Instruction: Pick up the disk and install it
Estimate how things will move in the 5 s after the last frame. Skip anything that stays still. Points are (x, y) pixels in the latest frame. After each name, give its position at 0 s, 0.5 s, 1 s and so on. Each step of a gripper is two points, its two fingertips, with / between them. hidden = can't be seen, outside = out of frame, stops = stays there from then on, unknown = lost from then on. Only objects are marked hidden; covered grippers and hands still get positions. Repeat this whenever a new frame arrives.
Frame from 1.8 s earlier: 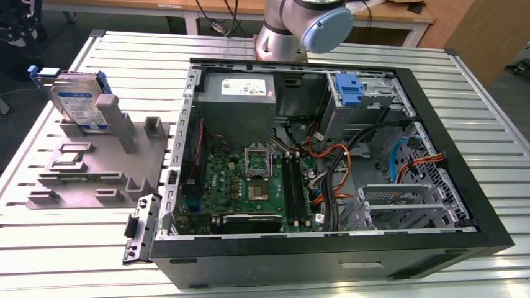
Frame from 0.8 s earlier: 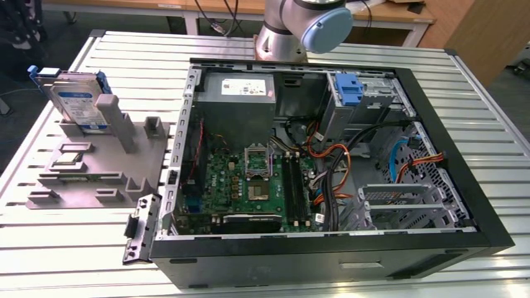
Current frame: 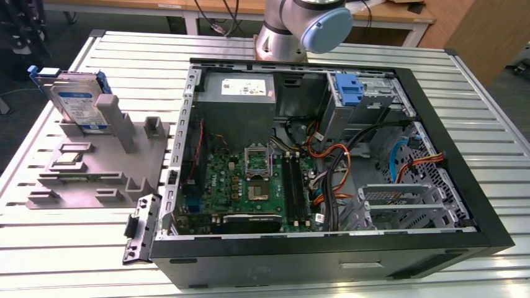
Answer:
gripper: (42, 59)/(39, 61) (46, 56)/(36, 68) (49, 56)/(35, 71) (52, 60)/(39, 76) (53, 63)/(41, 79) stops

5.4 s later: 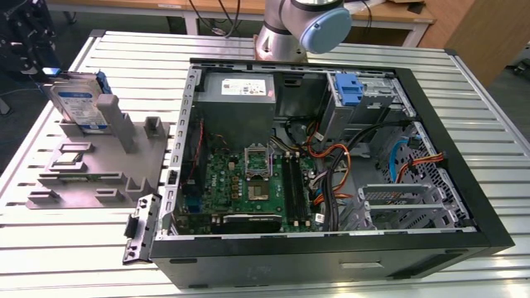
gripper: (55, 65)/(43, 81) (54, 67)/(43, 83) (56, 70)/(45, 86) (58, 74)/(47, 90) (61, 78)/(50, 94) (62, 80)/(52, 96) stops

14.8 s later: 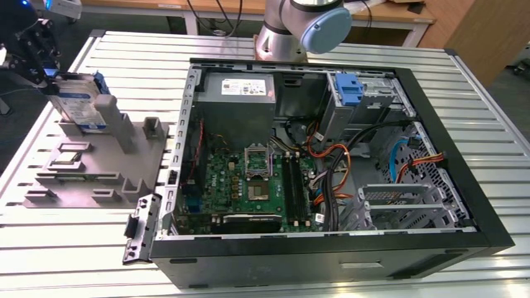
hard disk in blue caddy: (76, 102) (76, 101) (75, 99) (74, 98) (73, 96) (72, 94) (71, 92) (69, 90) (68, 88) stops
gripper: (58, 84)/(52, 94) (58, 83)/(51, 93) (57, 81)/(50, 91) (56, 79)/(48, 89) (54, 77)/(47, 87) (53, 75)/(46, 85) (52, 73)/(44, 83) (50, 71)/(43, 81) (49, 69)/(41, 79) stops

